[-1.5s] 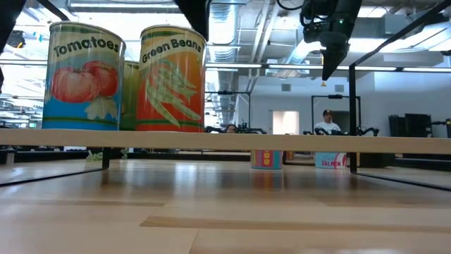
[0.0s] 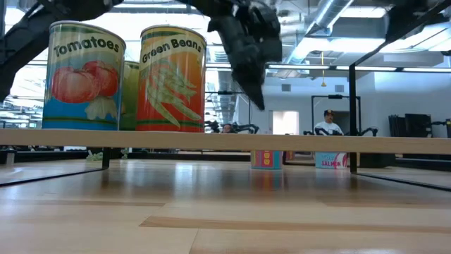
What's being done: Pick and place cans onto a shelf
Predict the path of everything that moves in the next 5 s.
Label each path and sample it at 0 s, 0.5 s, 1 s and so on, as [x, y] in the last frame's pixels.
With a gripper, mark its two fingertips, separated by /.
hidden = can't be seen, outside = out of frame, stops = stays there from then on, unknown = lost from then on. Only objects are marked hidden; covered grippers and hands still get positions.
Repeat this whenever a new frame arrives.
teal and pink can: [266, 154] [266, 154] [266, 154] [266, 145] [266, 131] [266, 116] [256, 109] [258, 109] [260, 114] stops
robot's left gripper: [264, 106]/[264, 104] [283, 118]/[283, 117] [278, 122]/[277, 123] [275, 137]/[274, 137] [266, 147]/[266, 147] [265, 104]/[265, 104] [255, 92]/[255, 92] [259, 88]/[258, 87] [250, 66]/[249, 65] [217, 6]/[215, 6] outside
robot's right gripper: [389, 43]/[390, 43] [422, 23]/[423, 24] [434, 17]/[434, 17] [434, 17]/[434, 17] [434, 17]/[434, 18] [434, 17]/[434, 18] [434, 17]/[434, 18] [434, 17]/[434, 18] [433, 15]/[433, 16] outside outside

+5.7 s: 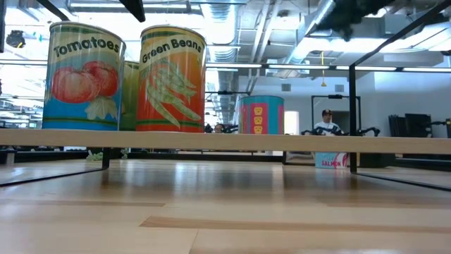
robot's left gripper: [143, 21]/[142, 22] [145, 19]/[144, 20] [145, 19]/[145, 20] [149, 18]/[148, 19] [149, 18]/[148, 19] [150, 17]/[150, 18] stops
robot's right gripper: [315, 23]/[315, 24] outside outside outside outside outside outside outside outside outside outside

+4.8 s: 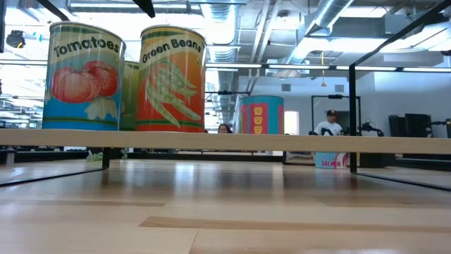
yellow bean-patterned can: hidden hidden hidden hidden [290, 94] [288, 99] [286, 105] [286, 105] [277, 104] [272, 104] [272, 104]
robot's right gripper: outside outside outside [301, 31]/[301, 31] [280, 75]/[280, 75] [276, 78]/[273, 82] [319, 86]/[315, 88] [325, 91]/[321, 93] [315, 86]/[311, 89] [312, 86]/[308, 89] [303, 41]/[301, 41]

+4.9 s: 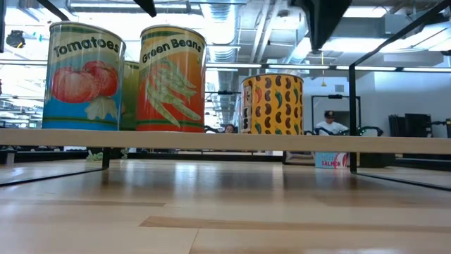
robot's right gripper: [321, 52]/[317, 52] [317, 37]/[320, 36] [320, 98]/[323, 99] [319, 129]/[323, 130] [319, 135]/[322, 135] [327, 146]/[330, 146] [324, 147]/[326, 147] [321, 147]/[323, 146] [317, 148]/[325, 146] [315, 148]/[324, 146] [326, 168]/[333, 164]

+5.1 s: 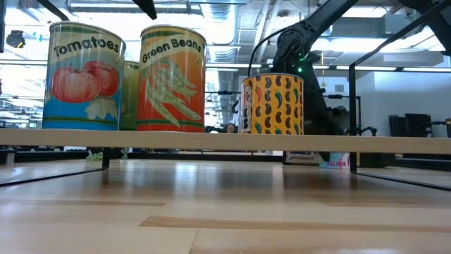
light blue salmon can: [335, 159] [316, 117] [315, 103] [335, 119] [353, 112] [371, 109] [388, 116] [395, 116] [395, 116] [393, 116] [390, 116]
robot's right gripper: [326, 164]/[330, 161] [313, 114]/[314, 114] [317, 85]/[317, 85] [346, 121]/[346, 121] [374, 89]/[374, 89] [381, 78]/[376, 83] [370, 83]/[364, 88] [386, 88]/[379, 93] [391, 91]/[386, 94] [386, 102]/[384, 103] [368, 105]/[367, 106]

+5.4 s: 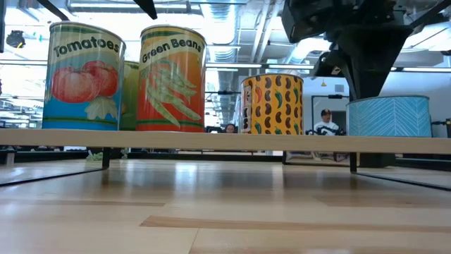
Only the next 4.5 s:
light blue salmon can: [388, 116] [376, 118] [371, 119] [366, 119] [366, 119] [366, 119] [366, 119] [366, 119] [364, 120] [361, 120]
robot's right gripper: [365, 105]/[363, 107] [358, 108]/[356, 109] [355, 109]/[354, 111] [359, 96]/[357, 97] outside outside outside outside outside outside

